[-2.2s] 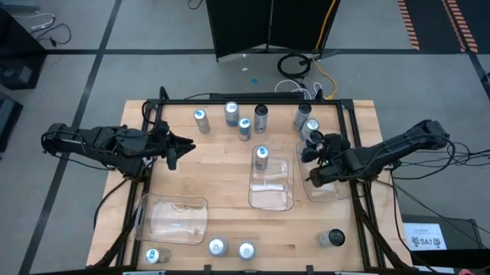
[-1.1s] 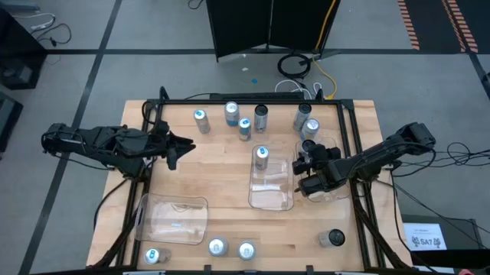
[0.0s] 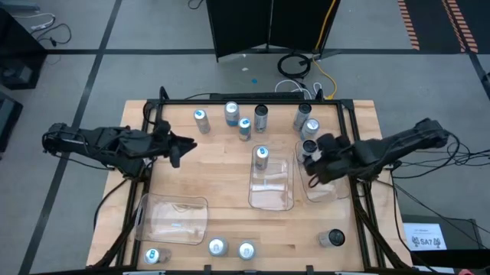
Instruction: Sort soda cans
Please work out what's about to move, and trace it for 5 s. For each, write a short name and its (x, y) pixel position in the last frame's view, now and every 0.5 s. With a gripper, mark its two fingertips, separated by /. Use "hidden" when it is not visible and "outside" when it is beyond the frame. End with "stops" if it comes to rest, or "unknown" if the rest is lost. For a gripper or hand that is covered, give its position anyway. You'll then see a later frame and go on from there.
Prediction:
clear plastic bin: (172, 218) (172, 218) (172, 218) (172, 218) (172, 218) (173, 215) (181, 201) (199, 182) (215, 171) (217, 171) (220, 170)
robot's left gripper: (195, 140)/(198, 144) (194, 162)/(197, 167) (187, 181)/(189, 188) (182, 192)/(182, 199) (179, 193)/(179, 200) (179, 196)/(180, 198) (182, 182)/(182, 182) (185, 170)/(185, 170) (199, 168)/(199, 168) (202, 177)/(202, 177) (202, 174)/(202, 174)
robot's right gripper: (304, 154)/(320, 143) (322, 142)/(335, 127) (326, 139)/(338, 125) (325, 138)/(338, 123) stops

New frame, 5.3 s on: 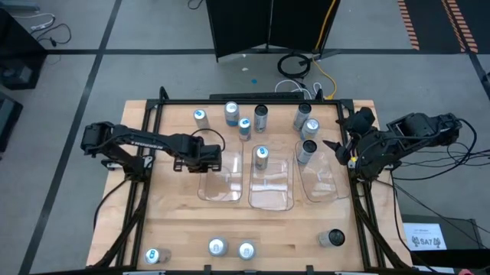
robot's left gripper: (203, 170)/(203, 170) (203, 173)/(204, 173) (204, 173)/(207, 172) (202, 174)/(208, 174) (201, 158)/(206, 158) (195, 139)/(199, 142) (197, 132)/(201, 137) (199, 131)/(203, 136) stops
robot's right gripper: (323, 140)/(335, 122) (323, 140)/(335, 122) (323, 141)/(335, 122) (323, 140)/(335, 122) (320, 134)/(333, 117) (303, 129)/(320, 116) (290, 124)/(308, 116) (303, 120)/(323, 118) (309, 118)/(328, 113) (300, 112)/(318, 106) (296, 112)/(312, 106)

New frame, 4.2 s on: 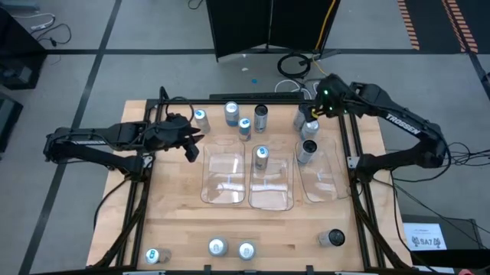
silver can with black top: (302, 117) (302, 117) (302, 117) (304, 112) (318, 96) (342, 113) (341, 134) (336, 144) (330, 148) (326, 151) (325, 151)
robot's right gripper: (305, 112)/(322, 107) (296, 111)/(313, 105) (295, 114)/(311, 108) (298, 109)/(308, 105) (324, 89)/(336, 86) (356, 108)/(365, 109) (347, 134)/(358, 134) (336, 138)/(347, 137) (327, 141)/(339, 139) (319, 147)/(331, 146) (319, 148)/(332, 145)

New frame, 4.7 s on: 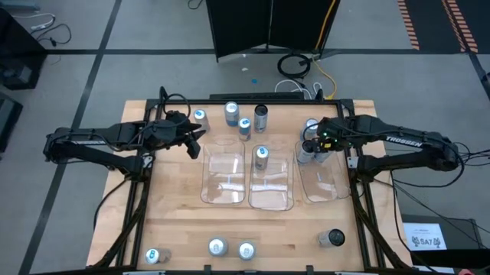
robot's right gripper: (320, 146)/(332, 145) (318, 148)/(332, 145) (317, 148)/(331, 145) (323, 147)/(338, 143) (322, 131)/(336, 128) (312, 117)/(324, 110) (310, 114)/(322, 109) (306, 110)/(318, 106) (300, 96)/(311, 95) (285, 93)/(297, 90) (282, 91)/(298, 89)

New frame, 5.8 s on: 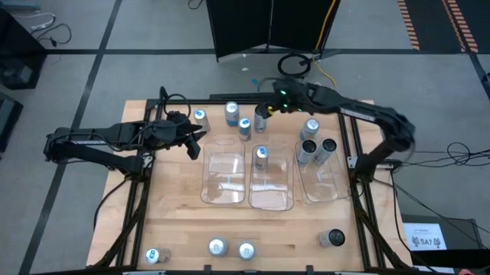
silver can with black top: (260, 118) (260, 118) (260, 118) (264, 116) (277, 125) (295, 142) (309, 155) (321, 166) (319, 167) (315, 167) (314, 167)
robot's right gripper: (259, 106)/(275, 100) (251, 110)/(265, 101) (254, 117)/(268, 107) (257, 117)/(266, 111) (280, 98)/(290, 92) (306, 128)/(317, 122) (303, 164)/(313, 157) (322, 167)/(334, 162) (317, 167)/(330, 162) (309, 167)/(321, 162) (305, 170)/(317, 164)

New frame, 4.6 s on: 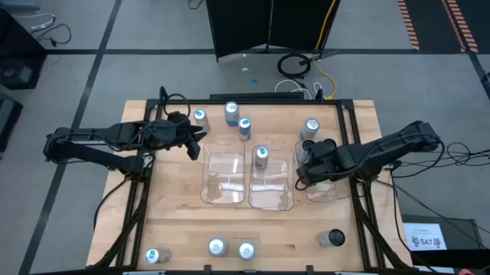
robot's right gripper: (306, 168)/(318, 162) (305, 170)/(316, 164) (305, 170)/(317, 164) (303, 171)/(317, 163) (302, 170)/(317, 161) (306, 169)/(321, 160) (319, 194)/(336, 191) (323, 225)/(342, 225) (327, 236)/(349, 234) stops

